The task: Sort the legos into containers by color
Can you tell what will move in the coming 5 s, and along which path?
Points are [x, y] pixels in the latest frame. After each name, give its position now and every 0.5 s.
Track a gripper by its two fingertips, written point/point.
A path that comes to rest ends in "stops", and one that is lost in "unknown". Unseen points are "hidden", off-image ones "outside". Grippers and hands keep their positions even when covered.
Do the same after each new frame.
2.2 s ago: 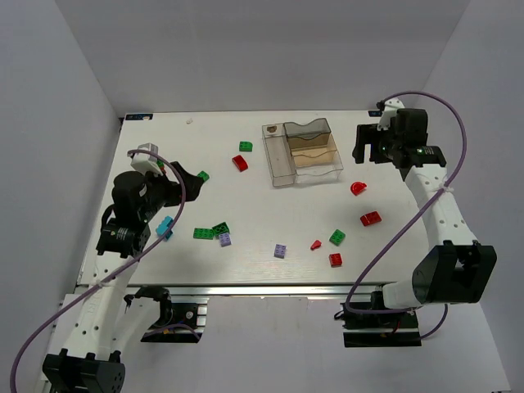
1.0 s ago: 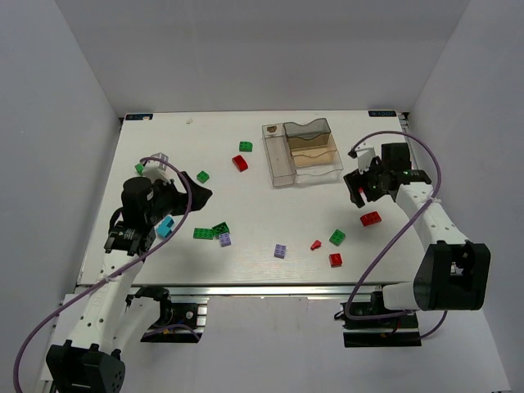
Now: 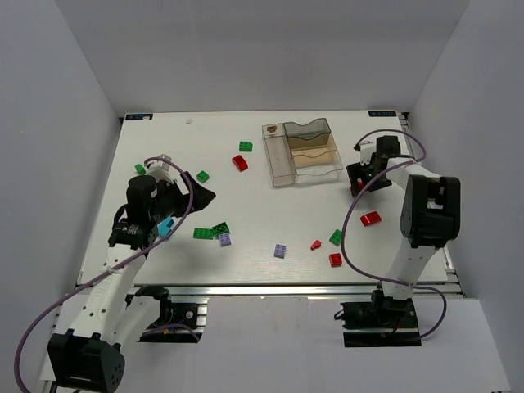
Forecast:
red rounded lego: [358, 188] [358, 188] [359, 188] hidden hidden [314, 170] stops
red curved lego brick: [240, 163] [240, 163] [240, 163] [240, 163] [240, 163] [240, 163] [240, 163] [240, 163] [240, 164] [254, 156] [291, 150]
robot's left gripper: [194, 199]/[214, 194] [194, 198]/[214, 192] [195, 198]/[214, 192] [198, 196]/[217, 190] [199, 194]/[218, 188] [196, 180]/[214, 171] [218, 171]/[237, 164] [232, 168]/[251, 164] [234, 167]/[245, 164] [243, 175]/[252, 174] [303, 149]/[310, 153]
robot's right gripper: [353, 194]/[373, 188] [352, 189]/[366, 183] [355, 187]/[366, 181] [341, 148]/[351, 141] [316, 157]/[326, 151] [316, 158]/[328, 152] [332, 162]/[345, 155] [336, 174]/[351, 168] [341, 178]/[356, 172] [343, 183]/[352, 177] [346, 189]/[348, 187]

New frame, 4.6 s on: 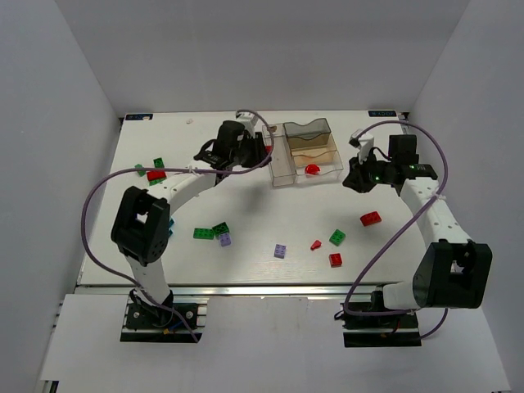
red curved lego brick: [265, 149] [302, 150] [318, 163] [325, 168] stops
red stepped lego brick: [371, 219] [371, 219] [371, 219] [371, 219] [371, 219] [369, 216] [352, 182] [331, 173] [311, 166] [314, 171] [314, 173]
robot's left gripper: [262, 159]/[271, 159] [311, 151]/[318, 156] [307, 153]/[319, 161] [294, 152]/[297, 153] [224, 170]/[247, 169] [209, 194]/[233, 189] [198, 195]/[224, 187] [188, 195]/[214, 185] [183, 197]/[209, 187] [186, 201]/[210, 191] [188, 205]/[213, 196]
robot's right gripper: [344, 183]/[345, 181] [346, 191]/[349, 188] [345, 199]/[357, 188] [356, 217]/[361, 202] [372, 228]/[367, 211] [375, 221]/[371, 210] [357, 193]/[356, 184] [321, 162]/[322, 153] [319, 161]/[322, 149] [333, 214]/[329, 202] [339, 267]/[328, 249]

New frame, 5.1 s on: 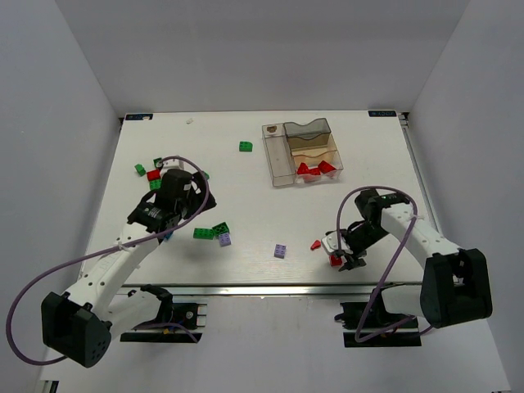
red square lego brick: [336, 260] [336, 260] [335, 260] [320, 224] [311, 203] hidden [315, 166] [313, 166] [313, 165] [313, 165] hidden
robot's left gripper: [188, 207]/[212, 198] [189, 208]/[213, 199] [189, 208]/[213, 198] [201, 206]/[224, 198] [233, 200]/[251, 199] [256, 196]/[273, 197] [283, 202]/[299, 209] [297, 213]/[312, 224] [307, 235]/[320, 250] [311, 238]/[320, 248] [311, 238]/[314, 241]
robot's right gripper: [339, 270]/[327, 252] [332, 263]/[324, 243] [336, 269]/[329, 252] [328, 255]/[325, 246] [304, 189]/[307, 181] [312, 165]/[317, 160] [312, 161]/[320, 155] [316, 158]/[323, 151] [330, 161]/[338, 153] [336, 160]/[344, 153] [340, 161]/[349, 155]

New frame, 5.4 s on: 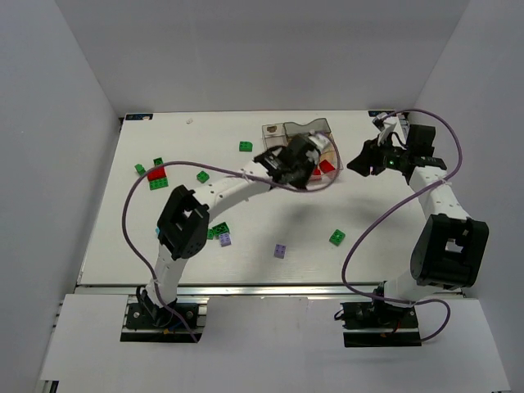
long red lego brick: [156, 174] [156, 174] [156, 174] [156, 174] hidden hidden [156, 174] [156, 174] [156, 174] [157, 174] [179, 153]
robot's left gripper: [304, 181]/[307, 183] [309, 148]/[312, 149] [308, 151]/[312, 153] [301, 157]/[313, 162] [261, 155]/[261, 155] [170, 168]/[190, 155] [147, 181]/[169, 171] [145, 179]/[168, 173] [143, 178]/[165, 172] [148, 178]/[165, 173] [162, 163]/[179, 156]
robot's right gripper: [347, 165]/[355, 160] [345, 177]/[352, 173] [344, 182]/[351, 178] [342, 187]/[350, 181] [336, 190]/[338, 188] [322, 197]/[329, 186] [321, 195]/[329, 183] [321, 190]/[330, 178] [321, 188]/[330, 176] stops

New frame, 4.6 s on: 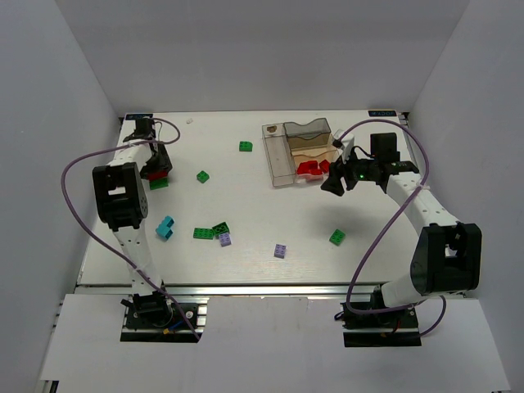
long red lego brick: [158, 174] [186, 147] [279, 153] [301, 157] [310, 160] [310, 163] [314, 165] stops
robot's left gripper: [148, 178]/[165, 173] [178, 149]/[194, 143] [273, 155]/[287, 153] [307, 154]/[323, 151] [302, 158]/[319, 155] [301, 159]/[320, 155] [307, 151]/[311, 150] [228, 150]/[251, 147] [206, 207]/[229, 202] [200, 222]/[222, 214] [195, 226]/[217, 217]
robot's right gripper: [321, 187]/[331, 175] [324, 182]/[330, 175] [341, 161]/[341, 161] [345, 166]/[345, 166] [344, 166]/[347, 165] [334, 172]/[349, 164] [332, 174]/[340, 167] [320, 217]/[319, 197] [334, 244]/[324, 224] [344, 244]/[332, 227] [341, 243]/[336, 236]

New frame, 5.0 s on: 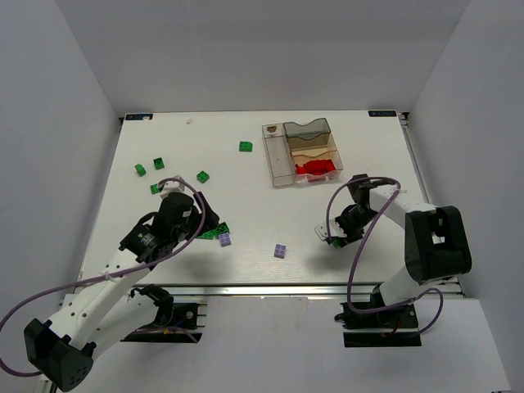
green square lego brick: [337, 241] [320, 200] [320, 184] [319, 167] [319, 151] stops
robot's left gripper: [195, 226]/[217, 217] [192, 234]/[213, 222] [193, 235]/[213, 220] [201, 216]/[221, 201] [199, 223]/[224, 214] [204, 231]/[225, 225] [216, 229]/[237, 221] [210, 230]/[233, 223] [212, 232]/[233, 227] [217, 229]/[233, 225] [220, 225]/[234, 222]
robot's right gripper: [341, 244]/[335, 235] [323, 206]/[321, 196] [313, 142]/[318, 135] [313, 135]/[318, 128] [317, 147]/[325, 136] [312, 161]/[318, 146] [306, 191]/[311, 169] stops

